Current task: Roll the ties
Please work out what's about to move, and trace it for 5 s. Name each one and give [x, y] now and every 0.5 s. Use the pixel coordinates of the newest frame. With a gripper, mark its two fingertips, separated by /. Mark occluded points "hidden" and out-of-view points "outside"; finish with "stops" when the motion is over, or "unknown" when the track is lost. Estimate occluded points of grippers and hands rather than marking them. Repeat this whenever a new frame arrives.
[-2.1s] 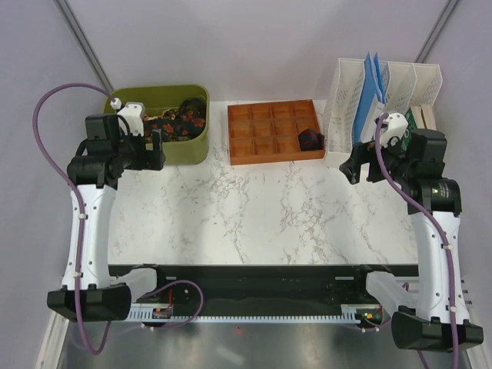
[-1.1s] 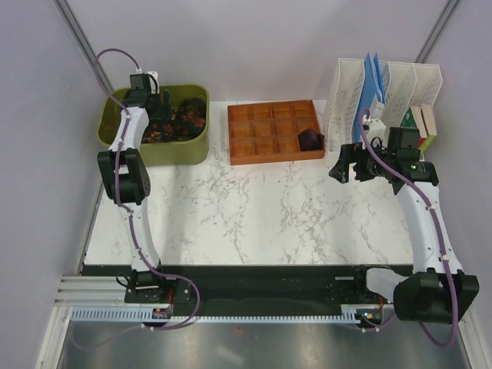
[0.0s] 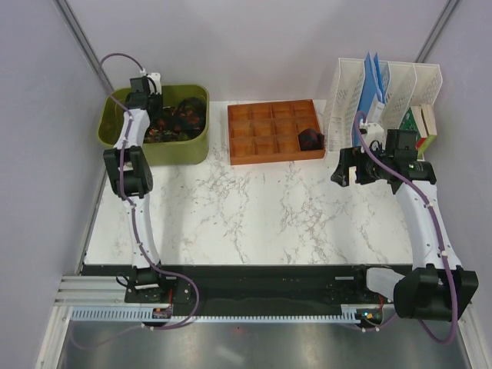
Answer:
colorful floral tie: [161, 129] [151, 107] [158, 123] [161, 126] [161, 125] [159, 126] [158, 128] [159, 122] [159, 90] [190, 71] [235, 88]
dark tie with orange pattern: [184, 121] [163, 109] [170, 124] [172, 130] stops
robot's left gripper: [160, 112]/[160, 112] [136, 47]/[136, 47] [164, 99]/[164, 99] [157, 129]/[157, 129] [142, 126]/[156, 131] [163, 105]/[182, 111] [162, 119]/[177, 123] [165, 98]/[165, 98] [151, 32]/[151, 32] [213, 5]/[213, 5] [245, 6]/[245, 6]
robot's right gripper: [332, 177]/[355, 173] [332, 176]/[355, 172] [333, 176]/[356, 171] [333, 176]/[356, 171] [332, 177]/[355, 172] [332, 177]/[355, 172] [332, 179]/[354, 175] [332, 179]/[354, 175] [332, 178]/[354, 174] [330, 171]/[352, 166] [328, 158]/[349, 143]

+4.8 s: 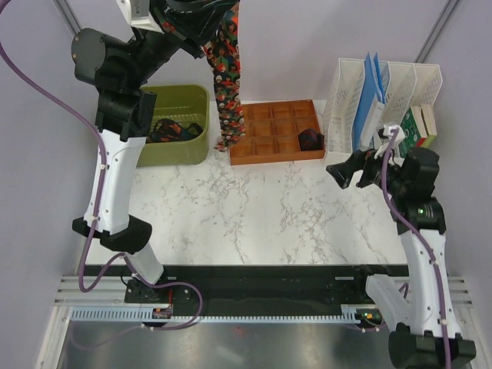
colorful floral tie: [226, 73] [248, 108] [256, 99] [266, 120] [275, 158] [262, 216] [251, 241] [270, 249] [277, 244] [281, 235] [286, 233]
robot's left gripper: outside [271, 52]/[271, 52] [274, 59]/[274, 59] [289, 77]/[289, 77] [232, 129]/[232, 129] [203, 133]/[214, 150] [196, 187]/[203, 207] [228, 198]/[227, 218] [227, 194]/[227, 194] [188, 205]/[195, 214] [191, 193]/[199, 212]
robot's right gripper: [328, 166]/[350, 159] [294, 161]/[307, 144] [252, 168]/[266, 147] [259, 150]/[259, 150] [301, 157]/[301, 157] [283, 208]/[283, 208] [291, 241]/[291, 218] [319, 236]/[323, 219] [332, 228]/[336, 218] [353, 232]/[358, 223] [351, 237]/[357, 222]

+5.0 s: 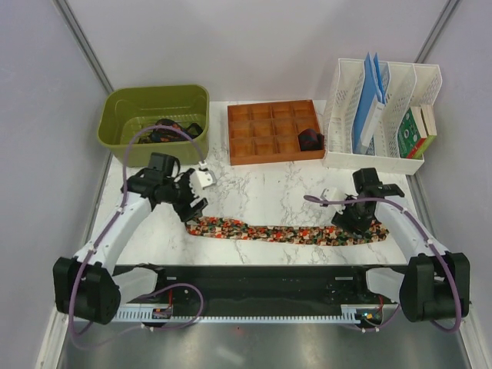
colorful floral tie: [286, 233] [288, 233] [289, 233] [290, 233] [290, 232] [292, 230] [292, 230] [294, 230] [294, 230] [294, 230] [288, 221]
robot's left gripper: [194, 195]/[201, 214] [209, 211]/[210, 227] [208, 217]/[208, 219] [204, 210]/[203, 220] [195, 221]/[195, 221] [183, 224]/[183, 224] [183, 218]/[183, 225] [204, 213]/[202, 228] [210, 220]/[209, 229] [208, 227]/[208, 228] [202, 214]/[202, 214]
robot's right gripper: [351, 236]/[357, 222] [347, 241]/[353, 227] [347, 242]/[354, 226] [348, 242]/[355, 225] [348, 242]/[356, 225] [348, 241]/[356, 225] [348, 242]/[356, 224] [342, 229]/[352, 210] [358, 232]/[370, 217] [375, 230]/[388, 224] [377, 225]/[390, 223]

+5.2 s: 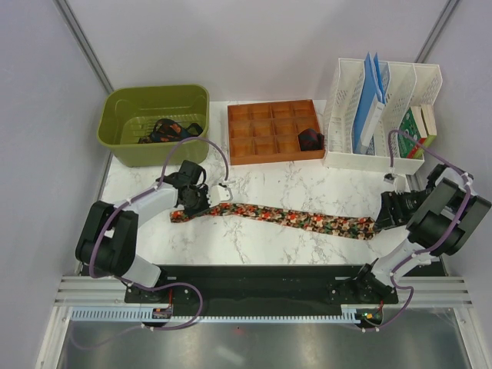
robot's left gripper: [201, 213]/[201, 213] [199, 213]/[199, 213] [199, 213]/[199, 213] [199, 213]/[199, 213] [199, 213]/[199, 213] [195, 217]/[196, 221] [196, 214]/[197, 221] [196, 217]/[196, 218] [194, 212]/[194, 217] [192, 205]/[192, 216] [187, 210]/[187, 216]
robot's right gripper: [373, 228]/[383, 227] [370, 219]/[376, 223] [380, 210]/[389, 212] [368, 212]/[376, 212] [360, 215]/[366, 215] [363, 217]/[363, 217] [363, 218]/[363, 218] [365, 217]/[365, 217] [370, 216]/[370, 216] stops

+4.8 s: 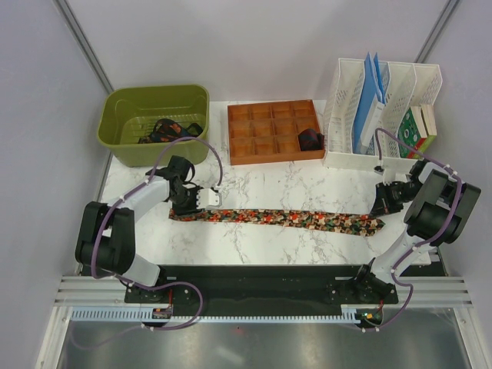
robot's left gripper: [189, 207]/[189, 216] [185, 213]/[185, 213] [181, 213]/[181, 213] [178, 212]/[178, 212] [182, 203]/[182, 212] [188, 208]/[186, 219] [183, 212]/[183, 215] [178, 181]/[192, 199] [164, 195]/[180, 203] [165, 207]/[175, 210] [174, 215]/[179, 215]
robot's right gripper: [370, 216]/[370, 216] [370, 216]/[370, 216] [371, 216]/[371, 216] [372, 216]/[372, 216] [373, 217]/[373, 217] [373, 217]/[373, 217] [376, 211]/[376, 211] [374, 203]/[385, 201] [350, 208]/[358, 203] [311, 208]/[316, 203] [296, 218]/[298, 214]

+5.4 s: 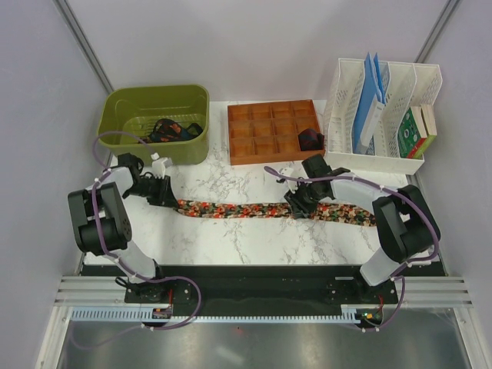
robot's left gripper: [177, 205]/[178, 206] [174, 200]/[179, 201] [170, 205]/[180, 204] [175, 204]/[180, 202] [169, 201]/[175, 199] [173, 204]/[177, 203] [176, 199]/[176, 199] [196, 197]/[196, 197] [215, 201]/[215, 201] [219, 199]/[219, 199] [221, 200]/[221, 200]
robot's right gripper: [294, 217]/[298, 211] [271, 194]/[279, 187] [273, 217]/[279, 206] [270, 212]/[276, 201] [250, 207]/[256, 196] [239, 212]/[245, 204] [235, 210]/[242, 204] [236, 197]/[244, 193] [235, 202]/[242, 201] [225, 207]/[231, 207] [219, 206]/[226, 206]

